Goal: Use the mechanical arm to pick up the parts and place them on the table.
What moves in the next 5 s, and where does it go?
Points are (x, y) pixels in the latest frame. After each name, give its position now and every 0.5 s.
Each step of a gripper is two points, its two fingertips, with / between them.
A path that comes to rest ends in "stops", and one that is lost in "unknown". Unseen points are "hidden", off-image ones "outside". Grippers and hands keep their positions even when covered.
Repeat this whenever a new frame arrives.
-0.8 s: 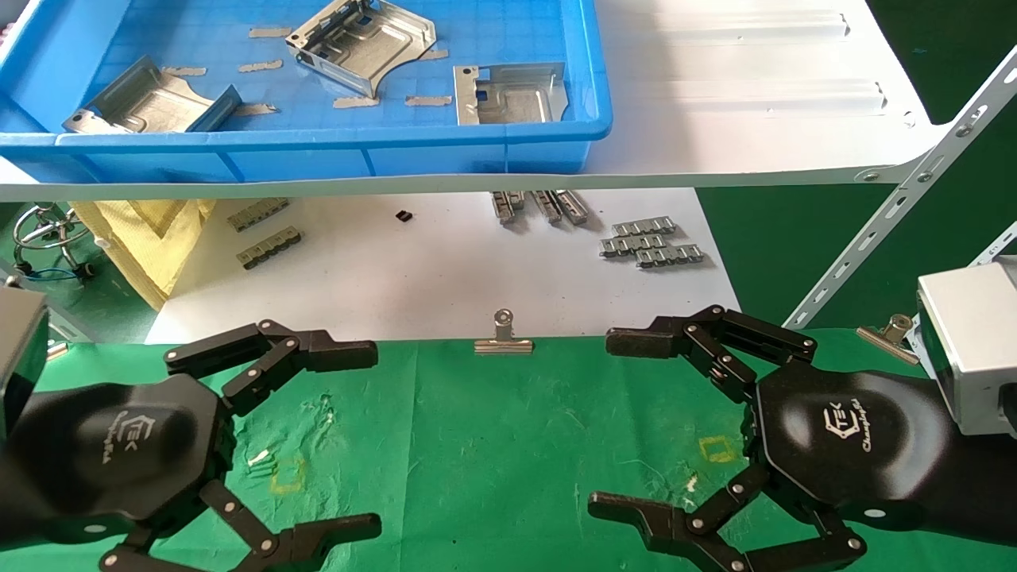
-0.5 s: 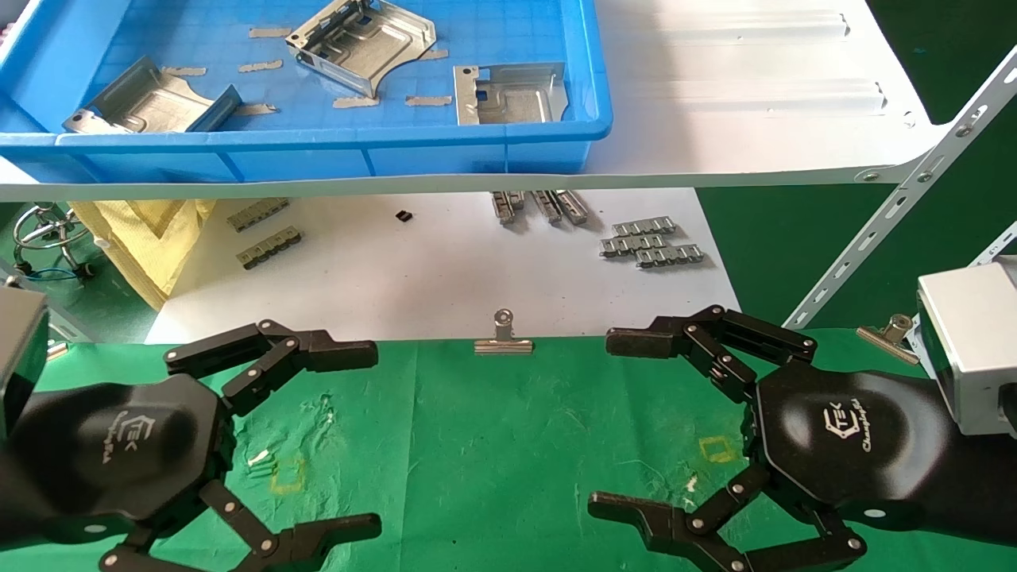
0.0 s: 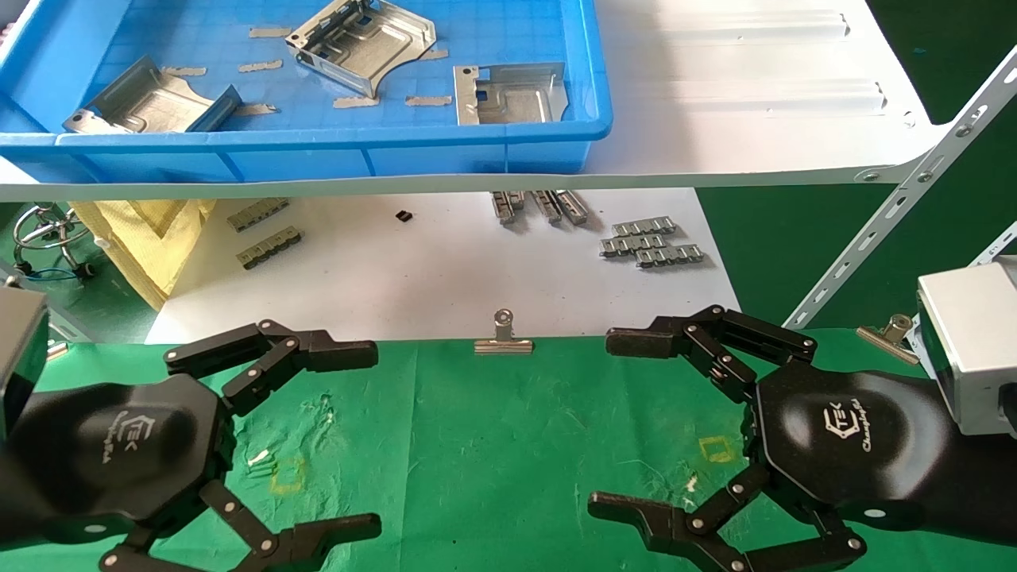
robot's left gripper: (341, 537)/(347, 394) (341, 537)/(347, 394) (341, 537)/(347, 394) (341, 537)/(347, 394) (341, 537)/(347, 394) (341, 537)/(347, 394) (364, 456)/(361, 324) (395, 81)/(353, 11) (365, 24)/outside (359, 47)/(309, 11) (347, 37)/(313, 15)
robot's right gripper: (549, 510)/(561, 354) (549, 510)/(561, 354) (549, 510)/(561, 354) (549, 510)/(561, 354) (542, 499)/(554, 360) (529, 466)/(538, 382) (525, 435)/(528, 408) (526, 425)/(526, 417) stops

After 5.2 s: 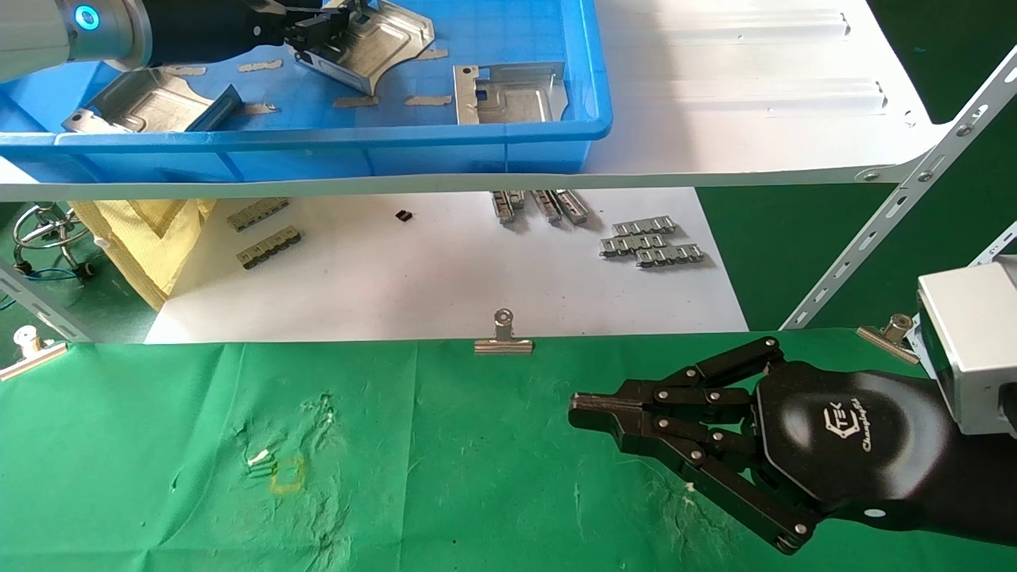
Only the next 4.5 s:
silver sheet-metal bracket: (362, 41) (359, 124) (355, 206) (324, 342) (278, 481) (278, 494) (281, 485) stops
robot's left gripper: (340, 29)/(316, 13) outside (372, 100)/(369, 87) (315, 333)/(316, 320) (287, 450)/(290, 439) (287, 452)/(290, 439) (310, 409)/(310, 378) (322, 426)/(319, 362) (333, 437)/(328, 353) (345, 449)/(340, 354)
robot's right gripper: (526, 425)/(526, 417) (526, 425)/(526, 417) (525, 435)/(528, 408) (530, 467)/(539, 381) (543, 499)/(555, 360) (549, 510)/(561, 354) stops

